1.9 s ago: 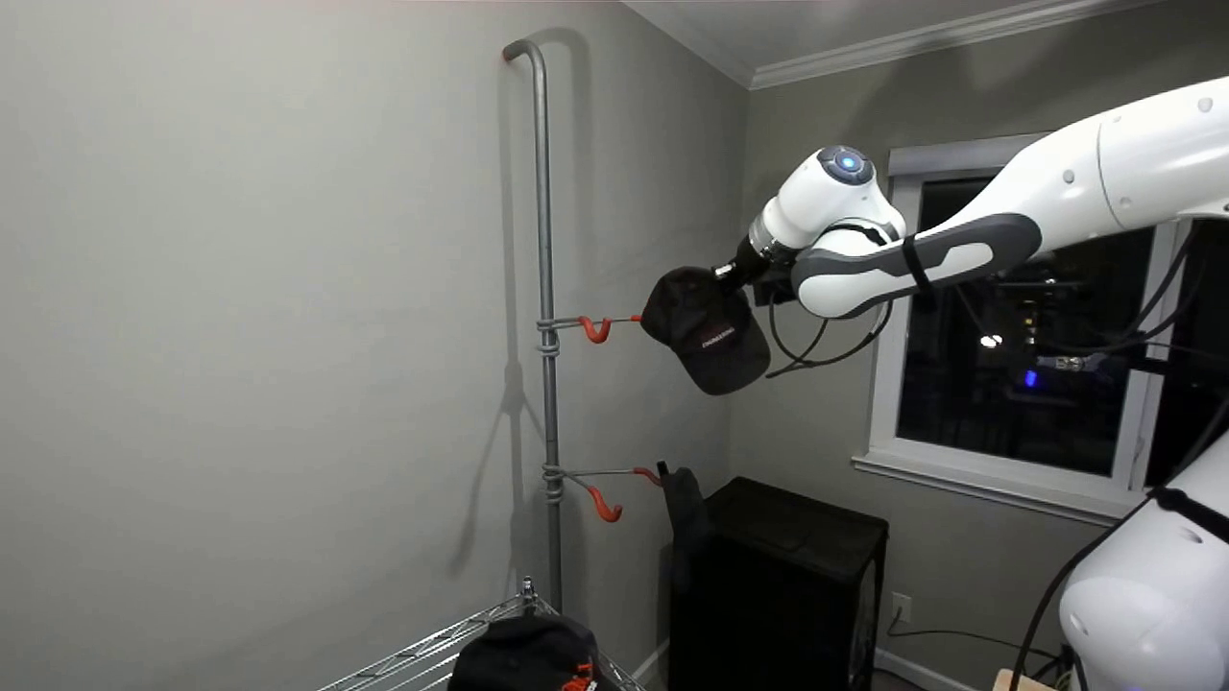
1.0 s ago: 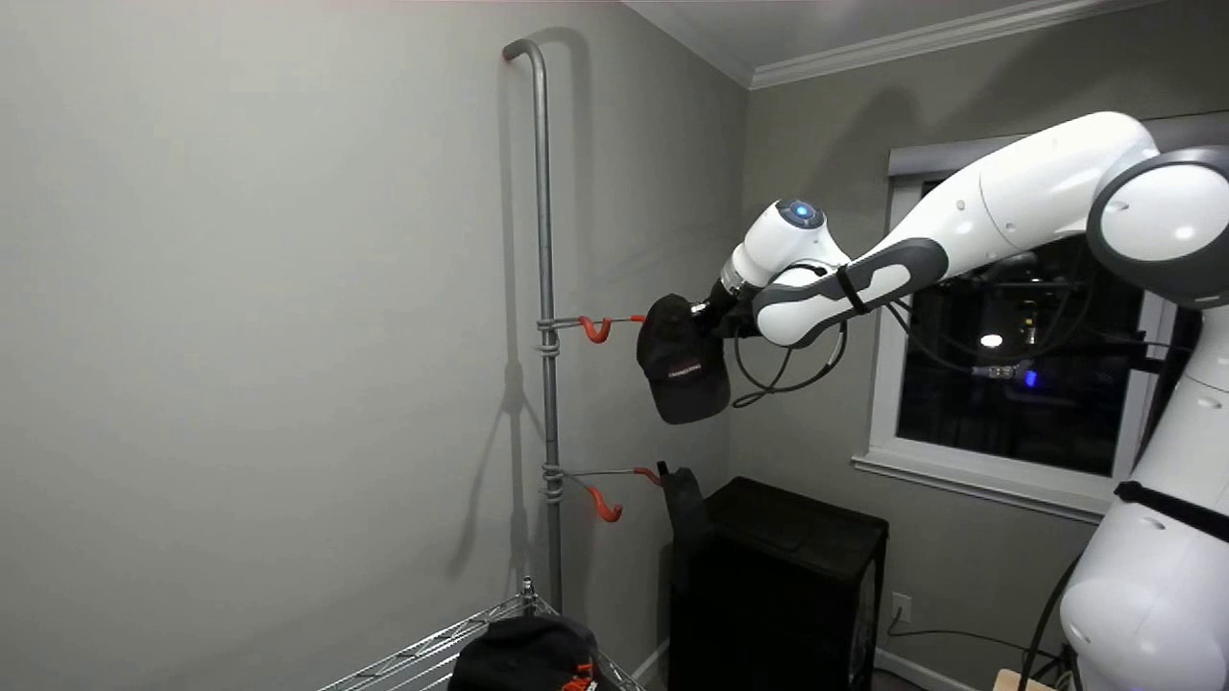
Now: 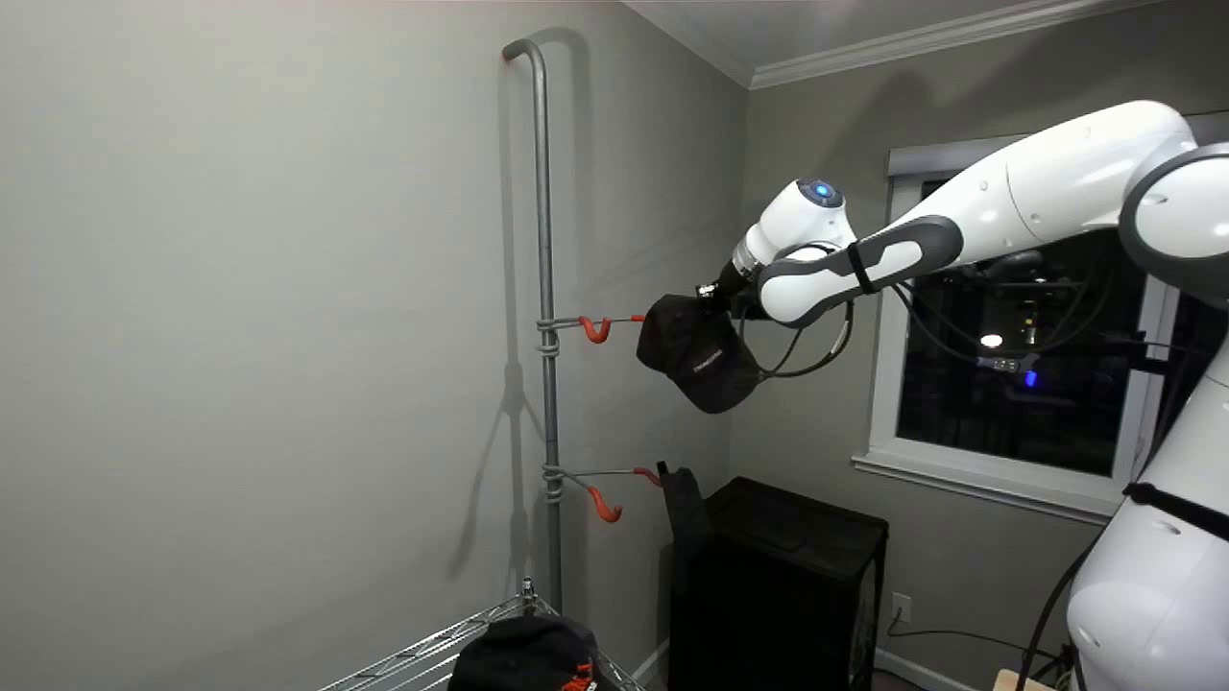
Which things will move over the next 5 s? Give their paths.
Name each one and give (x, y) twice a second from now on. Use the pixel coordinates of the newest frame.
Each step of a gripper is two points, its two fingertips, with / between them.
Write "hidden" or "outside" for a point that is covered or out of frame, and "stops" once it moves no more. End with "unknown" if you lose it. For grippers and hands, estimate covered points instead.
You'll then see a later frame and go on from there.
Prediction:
black cap with white lettering: (697, 353) (671, 386) (667, 388) (670, 387) (668, 390) (663, 388) (670, 388) (677, 388) (670, 388) stops
gripper: (708, 318)/(706, 318) (717, 317)/(697, 316) (718, 329)/(680, 331) (706, 374)/(668, 387) (684, 423)/(648, 448) (648, 474)/(612, 511) (598, 543)/(564, 593) (564, 597)/(533, 654) (529, 645)/outside (519, 645)/outside (516, 649)/(503, 671)

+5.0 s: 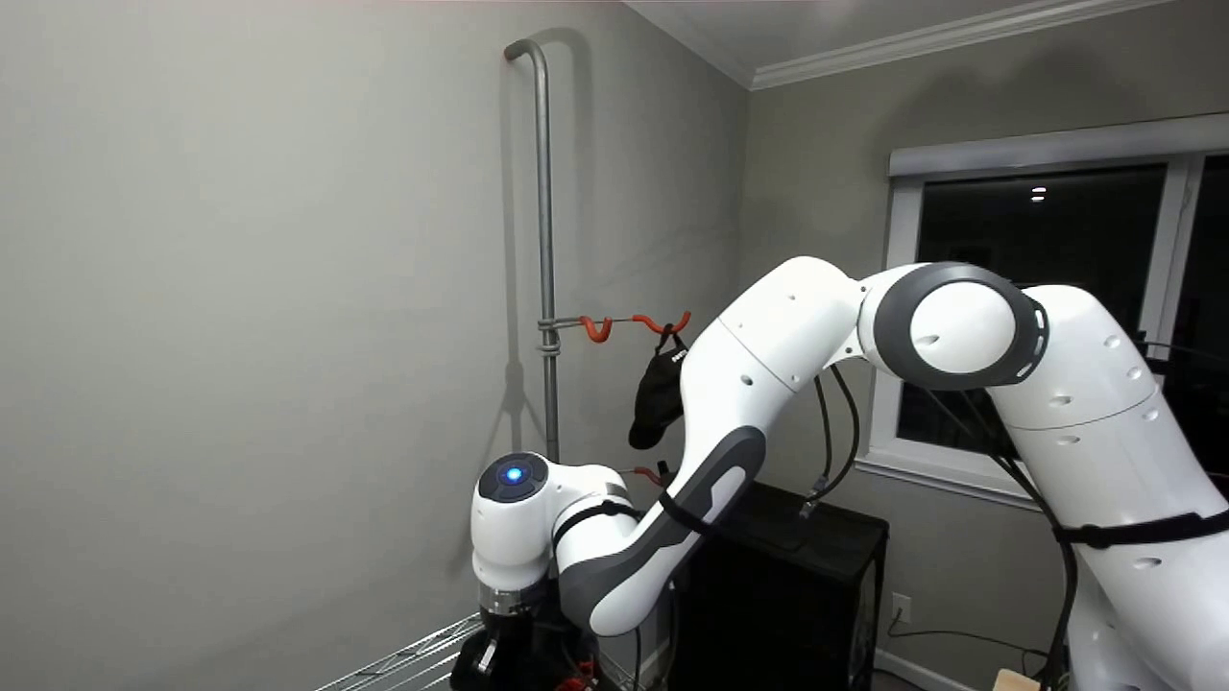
black cap with red lettering: (534, 674) (532, 659) (532, 576) (563, 497) (614, 461) (658, 472) (663, 479) (657, 494) (647, 518) (633, 541) (628, 572)
gripper: (516, 649)/(503, 671) (507, 640)/(506, 642) (524, 525)/(523, 526) (556, 447)/(555, 448) (616, 401)/(615, 402) (654, 420)/(653, 421) (661, 421)/(660, 422) (655, 447)/(654, 448) (640, 464)/(639, 465) (623, 483)/(622, 484) (622, 524)/(621, 525)

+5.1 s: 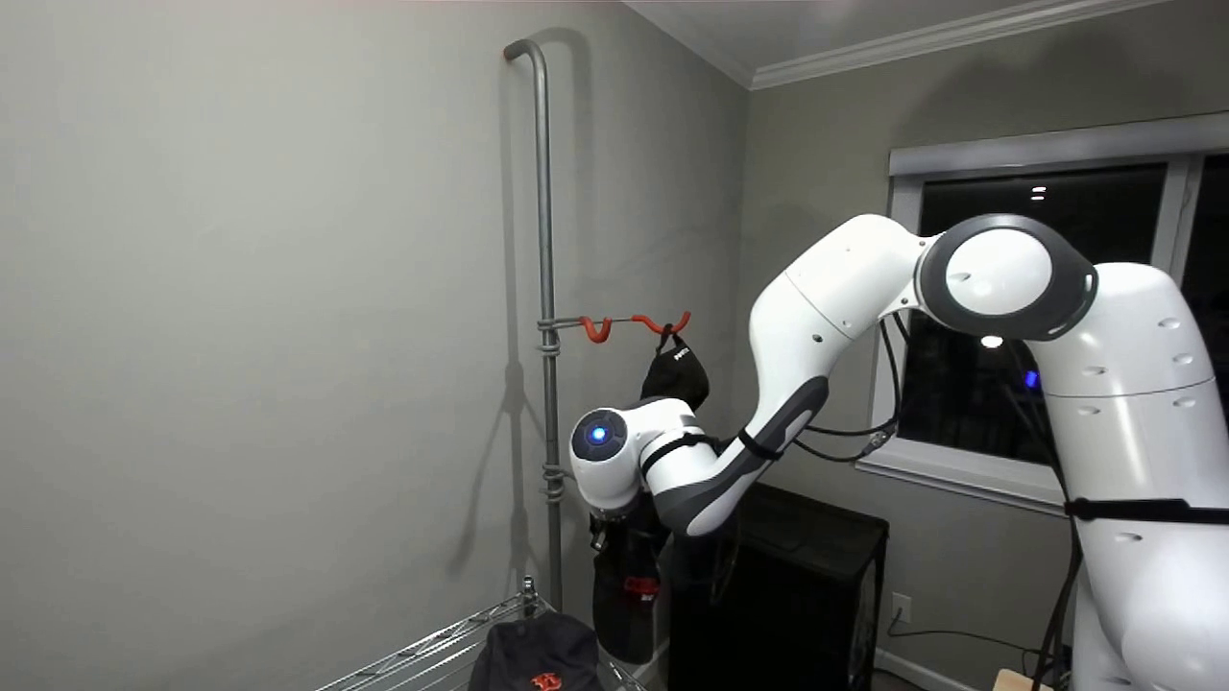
black cap with red lettering: (628, 582) (632, 596) (641, 605) (650, 611) (634, 599) (618, 587) stops
gripper: (622, 531)/(621, 533) (623, 551)/(622, 552) (641, 594)/(640, 595) (646, 600)/(645, 601) (650, 593)/(641, 608) (622, 565)/(598, 603) (594, 564)/(563, 614) (556, 585)/(520, 636) (523, 622)/(481, 674) (525, 638)/(485, 674) (512, 653)/(494, 668)

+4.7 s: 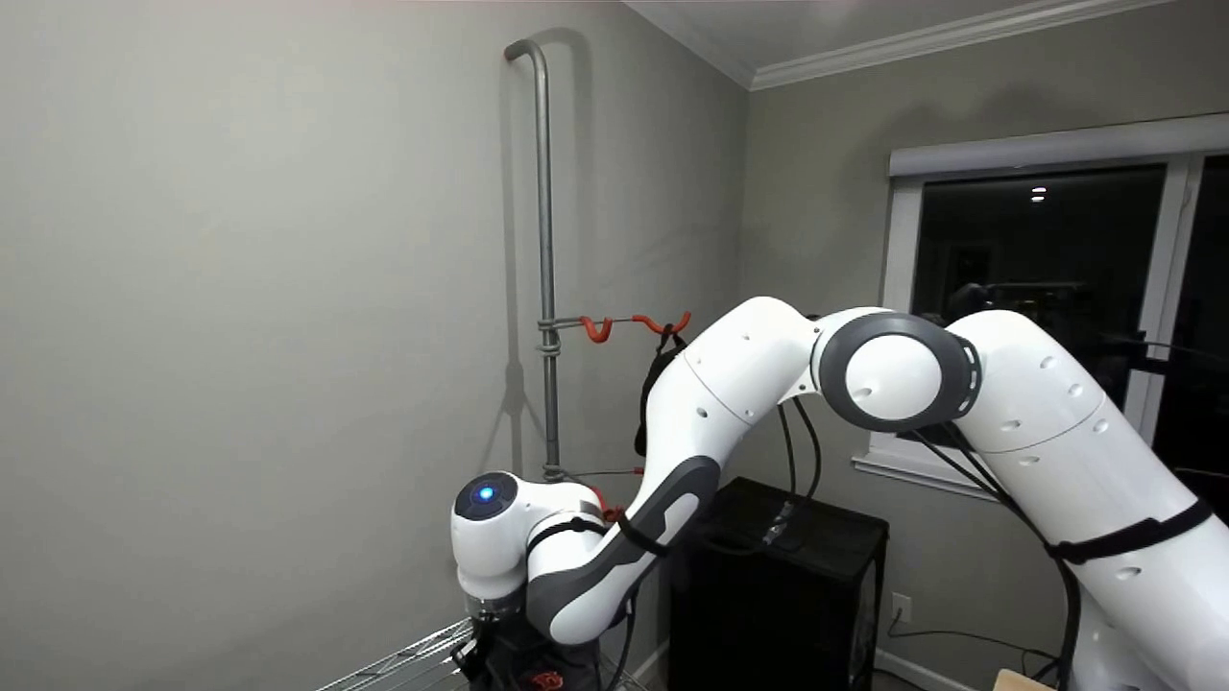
navy cap with red B logo: (538, 672) (533, 666) (536, 615) (543, 542) (549, 468) (583, 395) (614, 332) (634, 303) (622, 311) (608, 321) (597, 333)
gripper: (522, 645)/(488, 673) (506, 652)/(496, 659) (495, 600)/(493, 601) (528, 490)/(526, 492) (538, 423)/(536, 424) (572, 344)/(570, 345) (606, 271)/(604, 272) (629, 231)/(627, 232) (631, 227)/(629, 228) (604, 250)/(602, 252) (580, 294)/(579, 296)

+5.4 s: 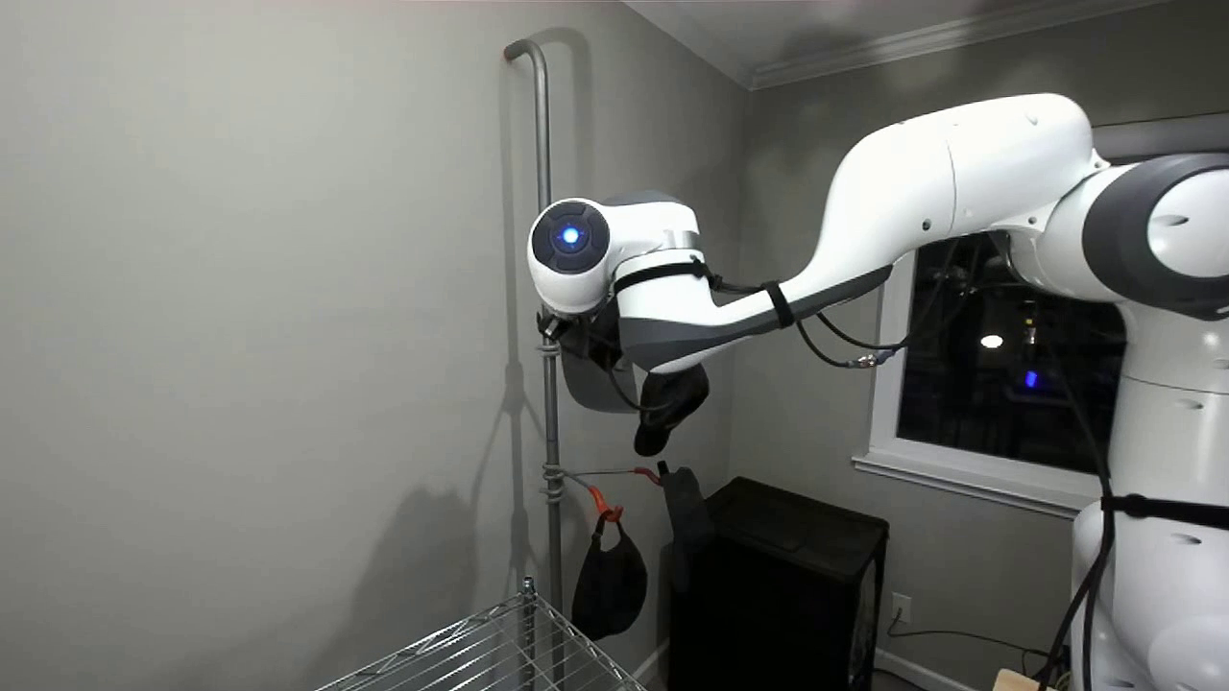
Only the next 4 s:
navy cap with red B logo: (597, 347) (615, 374) (627, 392) (614, 393) (599, 390) stops
gripper: (576, 311)/(575, 313) (583, 337)/(582, 339) (613, 393)/(611, 394) (627, 395)/(613, 409) (635, 383)/(603, 413) (651, 376)/(611, 413) (696, 389)/(650, 423) (708, 389)/(661, 420) (708, 389)/(661, 420)

